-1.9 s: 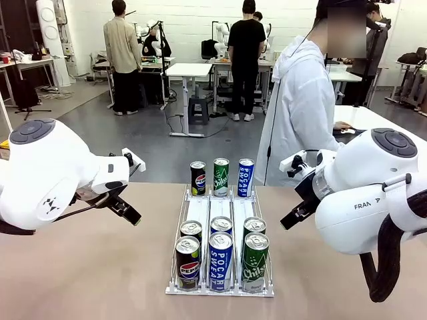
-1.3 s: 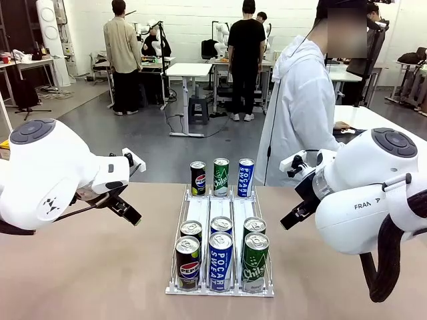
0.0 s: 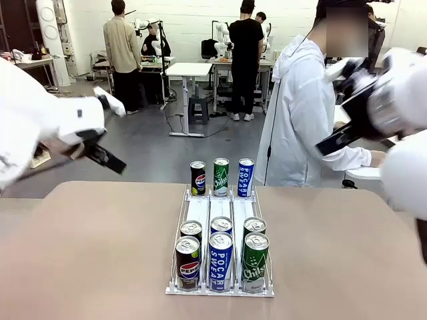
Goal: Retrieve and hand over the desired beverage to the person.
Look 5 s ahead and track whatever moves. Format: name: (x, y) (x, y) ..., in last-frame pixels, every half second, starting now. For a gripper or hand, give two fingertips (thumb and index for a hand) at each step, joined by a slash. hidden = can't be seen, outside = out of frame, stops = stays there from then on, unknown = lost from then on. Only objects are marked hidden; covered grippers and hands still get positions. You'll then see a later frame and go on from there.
black serving tray: (372, 145) (371, 145) (367, 143) (361, 131) (356, 131) (328, 131) (301, 131) (276, 131) (255, 130) (233, 130) (227, 129)
hand on the left: (389, 155)/(391, 160) (388, 155)/(389, 159) (382, 153)/(384, 157) (376, 138)/(378, 142) (365, 139)/(366, 143) (317, 132)/(318, 137) (268, 125)/(269, 130) (231, 120)/(231, 126) (209, 119)/(208, 126) (187, 118)/(186, 125) (177, 117)/(176, 125)
hand on the right: (343, 126)/(348, 127) (342, 127)/(347, 127) (340, 125)/(345, 126) (332, 114)/(337, 116) (338, 113)/(344, 116) (332, 118)/(336, 123) (326, 124)/(329, 129) (316, 126)/(318, 133) (298, 125)/(300, 132) (281, 124)/(283, 131) (280, 121)/(281, 130)
robot's left gripper: (124, 172)/(100, 156) (94, 139)/(66, 122) (87, 157)/(70, 142) (6, 145)/(17, 148) (13, 129)/(22, 140) (9, 120)/(22, 128) stops
robot's right gripper: (351, 128)/(320, 147) (383, 108)/(347, 132) (392, 116)/(358, 132) outside outside stops

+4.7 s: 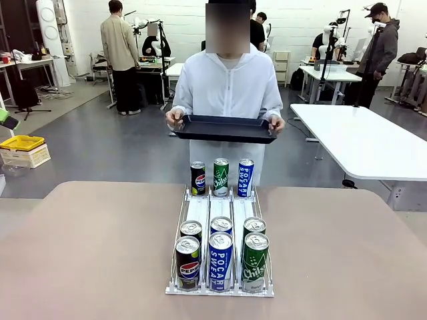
black serving tray: (225, 129) (226, 130) (217, 136) (216, 138) (216, 133) (217, 134) (218, 134) stops
green Chilsung Cider can: (221, 177) (221, 177) (221, 177) (221, 177) (221, 177) (221, 177) (221, 177) (221, 177) (221, 169) (224, 135) (227, 114)
hand on the left: (178, 117)/(177, 125) (174, 118)/(173, 127) (161, 123)/(160, 133) (160, 127)/(159, 137) (164, 125)/(161, 133) (168, 126)/(167, 134) (172, 127)/(171, 135) stops
hand on the right: (274, 123)/(276, 131) (280, 122)/(280, 131) (273, 126)/(273, 135) (271, 128)/(271, 137) (266, 127)/(268, 133) (255, 128)/(260, 133) (240, 134)/(249, 139) (215, 156)/(227, 164) (217, 150)/(227, 159) (221, 113)/(231, 123) (225, 89)/(236, 100)

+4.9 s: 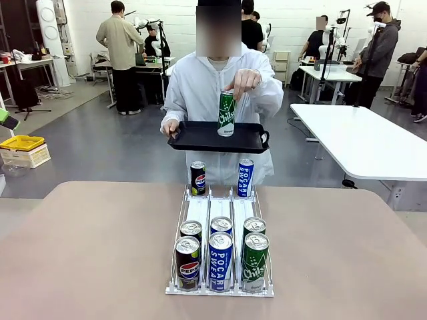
green Chilsung Cider can: (227, 113) (226, 124) (223, 148) (220, 172) (220, 177) stops
hand on the right: (225, 89)/(236, 99) (224, 100)/(234, 110) (220, 126)/(230, 136) (216, 151)/(226, 162) (249, 139)/(263, 149) (262, 138)/(264, 147) (264, 137)/(266, 146) (268, 136)/(268, 143) (270, 133)/(270, 141) (271, 130)/(271, 139) (270, 129)/(271, 137)
robot's right gripper: outside outside outside outside outside outside (415, 157)/(385, 145) (356, 187)/(316, 175) (347, 196)/(307, 186) (348, 194)/(308, 184) (322, 206)/(281, 208)

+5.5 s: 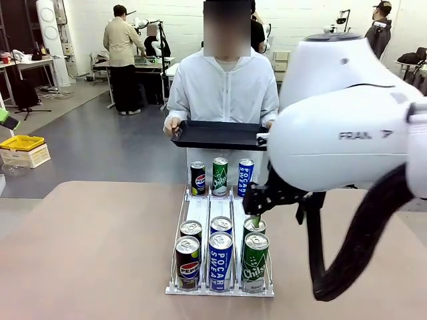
robot's right gripper: (297, 222)/(256, 224) (279, 229)/(240, 232) (279, 228)/(239, 231) (279, 228)/(239, 231) (279, 228)/(239, 231) (279, 228)/(239, 231) (278, 229)/(238, 232) (277, 231)/(237, 234) (277, 233)/(237, 237) (278, 237)/(239, 240) (278, 240)/(239, 243)

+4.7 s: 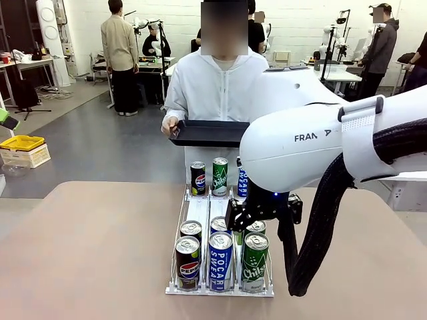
green Chilsung Cider can: (255, 262) (255, 262) (255, 262) (255, 262) (255, 262) (256, 262) (257, 262) (265, 229) (272, 163) (268, 98) (263, 98)
green Chilsung Cider can: (253, 245) (253, 245) (253, 245) (253, 245) (253, 245) (254, 246) (254, 247) (255, 254) (255, 262) stops
hand on the left: (172, 125)/(171, 133) (172, 126)/(171, 134) (172, 126)/(172, 134) (173, 125)/(172, 133) (174, 125)/(173, 133) (174, 125)/(173, 133) (173, 125)/(173, 133) (174, 124)/(173, 133) (177, 123)/(174, 132) (180, 120)/(177, 130) (169, 124)/(167, 136)
hand on the right: outside outside outside outside outside outside outside outside outside (272, 124)/(272, 133) (279, 128)/(281, 142)
robot's right gripper: (279, 238)/(240, 242) (276, 241)/(237, 244) (276, 242)/(238, 245) (277, 243)/(239, 246) (277, 243)/(240, 246) (262, 250)/(252, 252) (268, 248)/(246, 252) (271, 234)/(246, 238) (301, 134)/(266, 134) (288, 82)/(257, 77) (281, 85)/(251, 80)

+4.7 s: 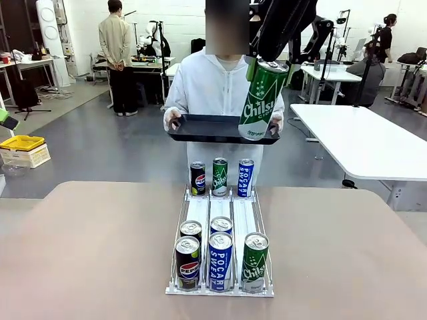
black serving tray: (223, 129) (224, 145) (221, 162) (221, 164) (221, 166) (224, 168) (225, 168) (224, 169) (222, 169) stops
green Chilsung Cider can: (262, 100) (264, 97) (264, 97) (264, 97) (264, 97) (264, 97) (264, 97) (257, 109) (252, 120) (248, 130) (249, 145)
hand on the left: (178, 116)/(175, 126) (163, 129)/(161, 142) (153, 144)/(153, 161) (153, 146)/(152, 164) (153, 149)/(152, 167) (156, 150)/(155, 169) (157, 150)/(156, 169) (156, 151)/(156, 169) (154, 152)/(154, 169) stops
hand on the right: (274, 120)/(274, 130) (283, 134)/(285, 150) (284, 149)/(287, 165) (285, 151)/(287, 168) (285, 153)/(288, 170) (288, 154)/(291, 172) (289, 155)/(292, 173) (290, 155)/(292, 173) (289, 156)/(290, 174) stops
robot's right gripper: (281, 86)/(251, 81) (282, 83)/(252, 78) (283, 83)/(252, 78) (283, 83)/(252, 78) (283, 83)/(252, 78) (283, 83)/(252, 78) (283, 83)/(252, 78) (275, 94)/(247, 89) (261, 113)/(238, 111) (261, 119)/(240, 118) (258, 135)/(238, 134)

